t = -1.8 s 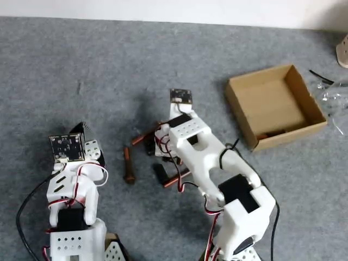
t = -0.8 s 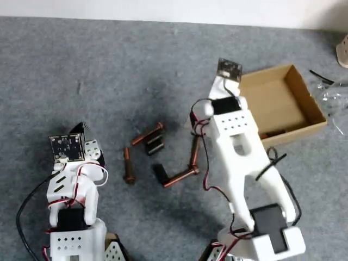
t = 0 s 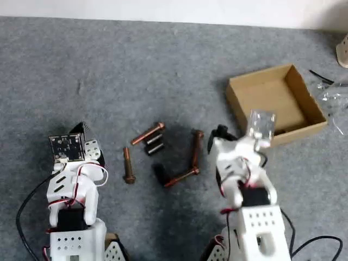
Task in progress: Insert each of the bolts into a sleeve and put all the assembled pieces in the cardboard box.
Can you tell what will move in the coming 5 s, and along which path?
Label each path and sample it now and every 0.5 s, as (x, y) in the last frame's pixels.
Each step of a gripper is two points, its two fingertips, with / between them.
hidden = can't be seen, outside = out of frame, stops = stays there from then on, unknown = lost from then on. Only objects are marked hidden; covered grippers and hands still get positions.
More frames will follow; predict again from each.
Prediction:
black sleeve: (221, 133) (245, 134) (248, 132) (249, 130) stops
left gripper: (82, 123)/(85, 123) (89, 122)/(92, 122) (122, 121)/(128, 124) (140, 127)/(151, 134) (149, 130)/(161, 138) (149, 130)/(159, 138) (147, 130)/(157, 137) (145, 129)/(155, 136) (145, 130)/(151, 135) (145, 130)/(150, 135) (131, 127)/(137, 131)
right gripper: (216, 133)/(226, 134) (240, 132)/(251, 133) (242, 129)/(253, 132) (243, 127)/(255, 130) stops

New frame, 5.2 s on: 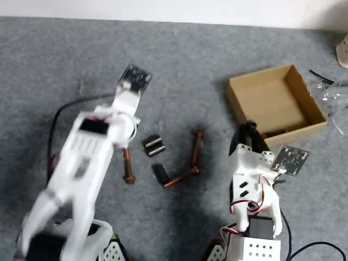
black sleeve: (250, 129) (250, 129) (217, 133) (184, 137) (167, 141) (164, 145) (165, 145) (166, 144) (169, 143) (174, 142) (191, 136)
copper bolt: hidden (115, 121) (114, 115) (113, 109) (130, 112) (149, 120) (155, 125) (160, 130) (164, 133) (173, 139) (191, 135)
left gripper: (122, 125)/(128, 128) (111, 121)/(119, 122) (111, 116)/(119, 115) (111, 110)/(119, 108) (127, 112)/(136, 111) (145, 119)/(154, 118) (150, 123)/(159, 123) (155, 127)/(163, 128) (143, 126)/(155, 124) (112, 119)/(132, 112) (112, 122)/(129, 116)
right gripper: (243, 126)/(255, 129) (243, 126)/(255, 129) (210, 132)/(222, 131) (178, 138)/(189, 133) (161, 143)/(173, 136) (157, 146)/(169, 138) (158, 146)/(170, 139) (161, 146)/(172, 139) (163, 145)/(174, 138) (167, 141)/(178, 135) (184, 134)/(196, 129)

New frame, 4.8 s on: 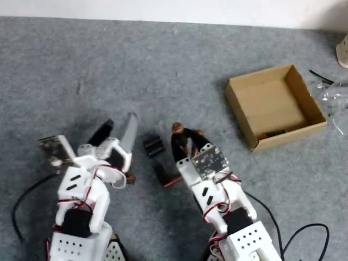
black sleeve: (181, 139) (207, 132) (227, 120) (235, 108) hidden hidden hidden (289, 116) (292, 123) stops
copper bolt: (181, 138) (207, 131) (228, 118) (250, 102) (272, 101) (275, 112) hidden (283, 118) (286, 124) stops
cardboard box: (276, 107) (276, 107) (276, 107) (280, 106) (287, 105) stops
left gripper: (110, 120)/(133, 113) (114, 124)/(125, 122) (116, 126)/(120, 127) (116, 126)/(120, 127) (116, 126)/(120, 127) (116, 126)/(120, 127) (116, 126)/(120, 127) (109, 125)/(112, 125) (101, 124)/(104, 124) (94, 123)/(98, 122) (88, 123)/(91, 120)
right gripper: (173, 138)/(185, 131) (200, 130)/(212, 127) (221, 118)/(233, 117) (244, 105)/(255, 105) (268, 105)/(278, 107) (271, 114)/(284, 115) (269, 110)/(284, 111) (226, 101)/(244, 107) (186, 136)/(199, 131) (173, 153)/(177, 143) (167, 163)/(161, 149)

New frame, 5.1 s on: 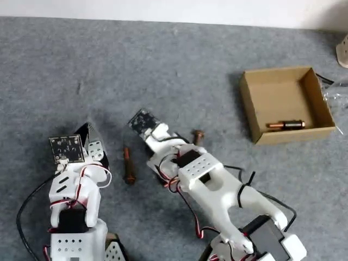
black sleeve: (156, 149) hidden hidden hidden hidden hidden hidden hidden hidden (226, 144) (250, 152)
copper bolt: (196, 148) hidden hidden (196, 148) (196, 148) (196, 148) hidden (201, 148) (206, 148) stops
left gripper: (87, 123)/(90, 119) (87, 123)/(90, 119) (87, 123)/(89, 118) (86, 123)/(89, 118) (87, 123)/(90, 119) (87, 123)/(90, 118) (87, 123)/(90, 118) (87, 123)/(90, 123) (90, 123)/(94, 123) (103, 125)/(109, 124) (139, 133)/(148, 132)
right gripper: (165, 165)/(158, 150) (162, 160)/(153, 146) (159, 155)/(150, 143) (161, 152)/(147, 145) (161, 151)/(147, 148) (159, 149)/(149, 144) (160, 147)/(152, 142) (190, 140)/(185, 133) (214, 139)/(215, 132) (222, 146)/(231, 142) (244, 154)/(255, 152)

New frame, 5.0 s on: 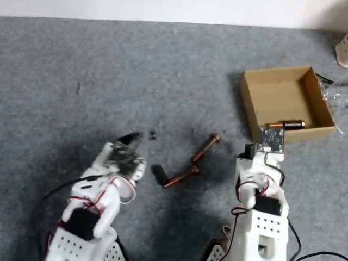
black sleeve: (250, 152) (251, 151) (259, 150) (258, 151) (258, 151) (258, 150) (257, 150) (254, 149) (222, 143) (197, 137) (193, 133)
copper bolt: (206, 148) (206, 148) (206, 148) (206, 148) hidden hidden hidden hidden (170, 114) (157, 104) (153, 100)
left gripper: (139, 133)/(148, 132) (179, 141)/(188, 146) (203, 139)/(213, 148) (202, 143)/(212, 152) (203, 143)/(211, 151) (203, 143)/(210, 149) (202, 140)/(208, 146) (189, 134)/(195, 139) (171, 119)/(179, 123) (153, 102)/(163, 103) (147, 97)/(159, 97)
right gripper: (244, 154)/(255, 152) (246, 153)/(257, 151) (253, 153)/(265, 151) (252, 153)/(263, 152) (252, 153)/(263, 152) (252, 152)/(263, 151) (251, 152)/(262, 151) (248, 152)/(260, 150) (216, 146)/(227, 143) (192, 139)/(203, 136) (187, 136)/(199, 132)

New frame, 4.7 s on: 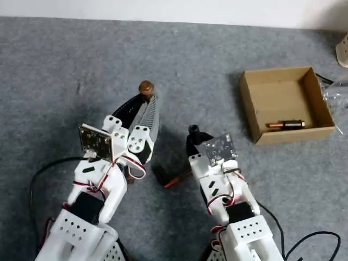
black sleeve: (195, 135) (191, 132) (188, 128) (185, 126) (186, 125) (184, 126) (182, 129) (183, 129) (187, 127) (189, 128) (192, 128)
copper bolt: (148, 97) (156, 102) (164, 106) (171, 110) (173, 105) (171, 99) (172, 98) (174, 100) (177, 104) (181, 111) (185, 118)
left gripper: (143, 95)/(155, 95) (150, 99)/(162, 99) (157, 103)/(168, 103) (164, 105)/(174, 106) (168, 101)/(177, 103) (166, 96)/(175, 97) (167, 94)/(177, 96) (169, 96)/(179, 97) (170, 100)/(182, 101) (173, 105)/(188, 106) (175, 110)/(193, 112)
right gripper: (189, 138)/(201, 134) (186, 134)/(197, 130) (182, 131)/(194, 126) (179, 129)/(192, 123) (180, 128)/(193, 122) (179, 129)/(191, 123) (176, 132)/(188, 126) (178, 131)/(190, 125) (181, 131)/(194, 125) (184, 131)/(197, 125) (186, 132)/(200, 125)

